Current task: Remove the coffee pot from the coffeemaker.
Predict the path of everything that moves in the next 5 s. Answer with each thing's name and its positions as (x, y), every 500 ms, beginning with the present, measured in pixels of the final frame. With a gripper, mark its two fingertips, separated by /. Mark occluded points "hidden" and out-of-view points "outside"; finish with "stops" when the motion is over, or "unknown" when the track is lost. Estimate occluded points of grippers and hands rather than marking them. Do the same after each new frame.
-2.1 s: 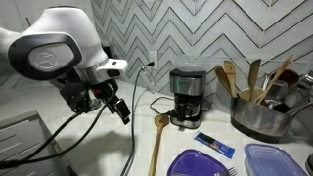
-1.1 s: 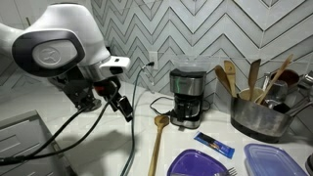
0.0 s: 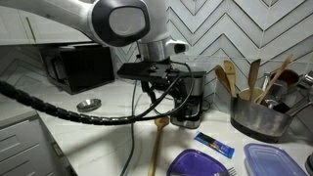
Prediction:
glass coffee pot: (186, 109) (186, 109) (186, 109) (186, 109) (186, 109) (186, 109) (186, 109) (186, 109) (186, 109) (185, 109) (180, 109)
gripper: (177, 108)/(155, 103) (177, 106)/(155, 102) (179, 103)/(157, 100) (184, 107)/(162, 104) (188, 107)/(167, 103) (191, 106)/(171, 102) (190, 106)/(175, 103) (187, 105)/(179, 103) (187, 104)/(180, 103) (186, 104)/(180, 103) (183, 104)/(177, 103)

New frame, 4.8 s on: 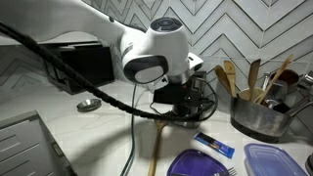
glass coffee pot: (184, 109) (174, 109) (159, 105) (135, 96) (117, 84) (112, 83) (110, 83) (113, 88) (115, 92) stops
gripper: (185, 103)/(179, 103) (175, 104)/(169, 104) (161, 101)/(154, 101) (140, 91)/(133, 91) (121, 80)/(115, 81) (112, 77)/(106, 78) (110, 81)/(105, 82) (114, 85)/(109, 86) (116, 88)/(112, 89) (117, 91)/(113, 92) (119, 91)/(111, 92)

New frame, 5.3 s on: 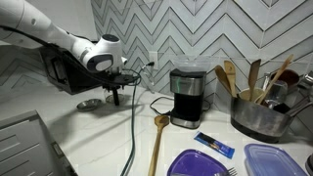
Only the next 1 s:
gripper: (122, 89)/(109, 91) (123, 85)/(107, 86) (117, 81)/(100, 78)

